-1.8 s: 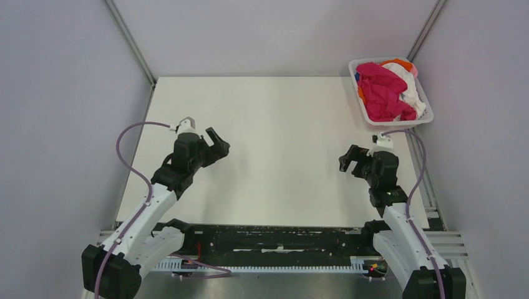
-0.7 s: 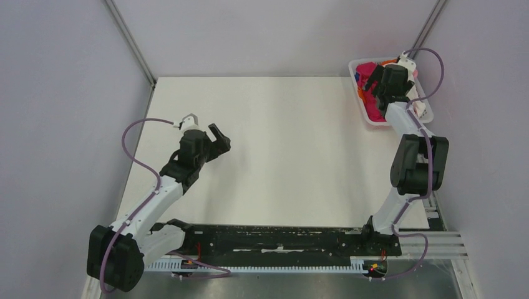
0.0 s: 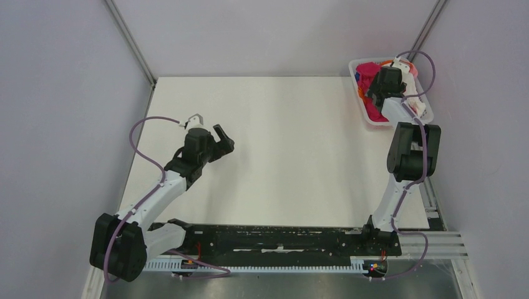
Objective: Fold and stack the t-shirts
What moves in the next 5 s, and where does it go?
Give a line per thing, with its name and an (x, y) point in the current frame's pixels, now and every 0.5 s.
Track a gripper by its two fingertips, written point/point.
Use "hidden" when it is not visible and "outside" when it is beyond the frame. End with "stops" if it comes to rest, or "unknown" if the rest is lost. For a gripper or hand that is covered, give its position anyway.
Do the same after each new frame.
crimson t-shirt: (383, 93) (383, 93) (385, 83) (363, 95) (333, 114) (306, 131) (281, 152) (265, 165) (265, 165) (265, 165) (266, 157)
robot's left gripper: (213, 150)/(232, 141) (214, 150)/(232, 141) (214, 150)/(233, 141) (215, 147)/(234, 139) (212, 145)/(231, 136) (206, 152)/(224, 140) (198, 164)/(216, 151) (199, 175)/(218, 162) (207, 168)/(222, 159) (219, 162)/(219, 162) (212, 148)/(212, 148)
robot's right gripper: (375, 93)/(389, 100) (379, 94)/(381, 95) (403, 57)/(404, 58) (413, 6)/(414, 6) (356, 15)/(357, 15) (309, 101)/(310, 100) (243, 142)/(255, 129) (298, 140)/(319, 135) (295, 139)/(316, 135) (284, 142)/(300, 137) (302, 134)/(303, 134)

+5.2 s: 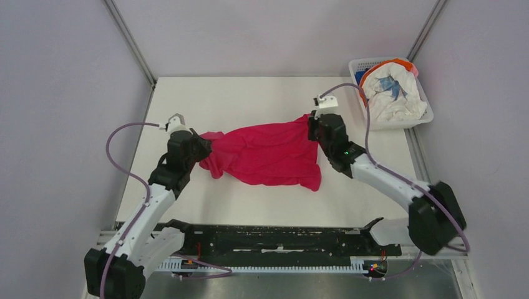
crimson t-shirt: (266, 154) (255, 135) (264, 144) (273, 153) (274, 149) (275, 149) (277, 147) (276, 142) stops
robot's left gripper: (209, 141)/(209, 141) (183, 117)/(183, 117) (179, 121)/(179, 121) (209, 125)/(229, 115) (198, 155)/(218, 144) (210, 195)/(229, 183) (220, 172)/(239, 162) (210, 157)/(231, 148) (209, 190)/(227, 180) (224, 176)/(227, 174) (218, 177)/(218, 177)
robot's right gripper: (310, 121)/(310, 121) (342, 103)/(342, 102) (355, 102)/(356, 102) (331, 119)/(351, 120) (333, 132)/(357, 136) (314, 166)/(335, 164) (309, 161)/(330, 160) (317, 145)/(340, 146) (329, 156)/(352, 158) (331, 166)/(353, 167) (329, 174)/(344, 174)

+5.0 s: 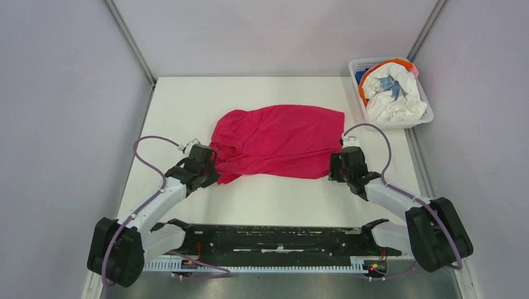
crimson t-shirt: (279, 141) (277, 134) (265, 129) (263, 133) (248, 165) (276, 160) (272, 165) (271, 165) (271, 165) (269, 157) (268, 152)
robot's left gripper: (217, 177)/(217, 177) (212, 161)/(212, 161) (196, 125)/(196, 125) (144, 91)/(144, 91) (115, 96)/(115, 96) (218, 74)/(218, 74) (221, 94)/(241, 90) (218, 134)/(239, 128) (222, 144)/(241, 136) (224, 128)/(242, 120) (219, 123)/(237, 116)
robot's right gripper: (329, 172)/(341, 172) (327, 165)/(327, 165) (343, 131)/(343, 131) (382, 97)/(382, 97) (392, 112)/(392, 112) (357, 105)/(357, 105) (331, 110)/(354, 112) (320, 147)/(342, 148) (313, 142)/(334, 143) (318, 114)/(338, 117) (323, 99)/(343, 100)

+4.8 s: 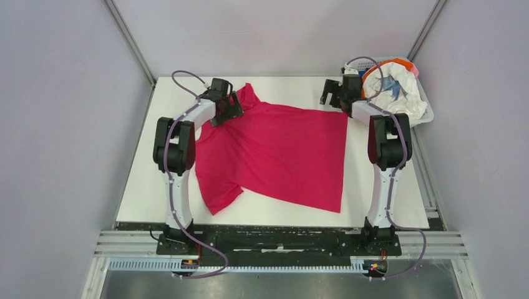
crimson t-shirt: (268, 152) (268, 152) (268, 152) (268, 152) (268, 151) (270, 151) (270, 150) (270, 150) (271, 148) (271, 143) (272, 137)
robot's left gripper: (223, 124)/(240, 116) (213, 144)/(233, 136) (199, 208)/(220, 196) (206, 217)/(218, 209) (210, 213)/(216, 209) (210, 213)/(210, 213) (212, 210)/(212, 210) (216, 201)/(216, 201) (217, 200)/(217, 200) (217, 199)/(217, 199) (217, 175)/(217, 175)
robot's right gripper: (322, 99)/(341, 102) (318, 121)/(339, 121) (314, 168)/(334, 167) (312, 168)/(332, 168) (314, 167)/(334, 167) (318, 164)/(339, 166) (322, 167)/(343, 168) (329, 191)/(352, 192) (331, 208)/(346, 208) (334, 208)/(339, 207) (337, 182)/(337, 182)

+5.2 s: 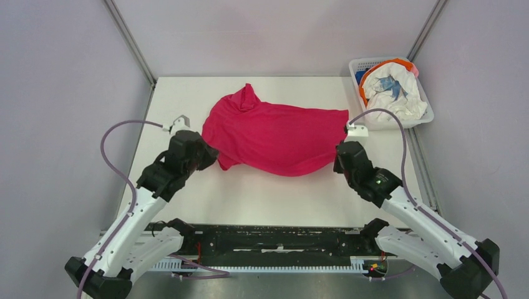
crimson t-shirt: (273, 135) (273, 121) (248, 149) (260, 162) (274, 162) (276, 146) stops
robot's left gripper: (217, 151)/(217, 151) (187, 98)/(187, 98) (130, 78)/(130, 78) (132, 79)/(132, 79) (209, 70)/(209, 70) (221, 69)/(221, 69) (231, 71)/(244, 69) (223, 79)/(243, 74) (208, 130)/(226, 122) (218, 133)/(233, 123) (214, 135)/(230, 123)
robot's right gripper: (338, 156)/(338, 156) (367, 111)/(367, 111) (383, 106)/(383, 106) (387, 112)/(388, 112) (363, 113)/(363, 113) (349, 108)/(349, 108) (346, 93)/(349, 93) (326, 99)/(348, 100) (316, 143)/(337, 143) (318, 152)/(340, 151) (320, 153)/(341, 152)

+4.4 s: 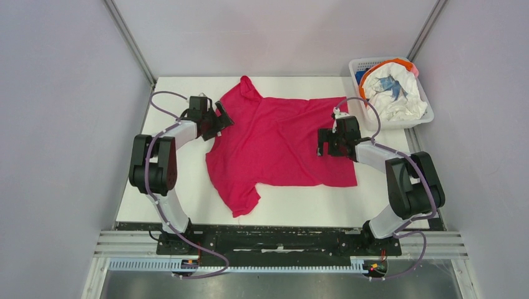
robot's left gripper: (217, 134)/(233, 123) (217, 134)/(232, 123) (204, 138)/(220, 127) (205, 132)/(222, 120) (214, 175)/(232, 165) (208, 172)/(225, 159) (211, 191)/(232, 181) (220, 216)/(231, 212) (228, 212)/(234, 210) (233, 214)/(233, 214) (232, 219)/(232, 219)
robot's right gripper: (318, 151)/(339, 151) (319, 152)/(341, 152) (320, 154)/(342, 153) (325, 145)/(348, 146) (324, 173)/(345, 175) (328, 177)/(350, 180) (336, 163)/(360, 165) (338, 166)/(362, 169) (338, 166)/(362, 170) (337, 174)/(361, 178) (341, 186)/(360, 193)

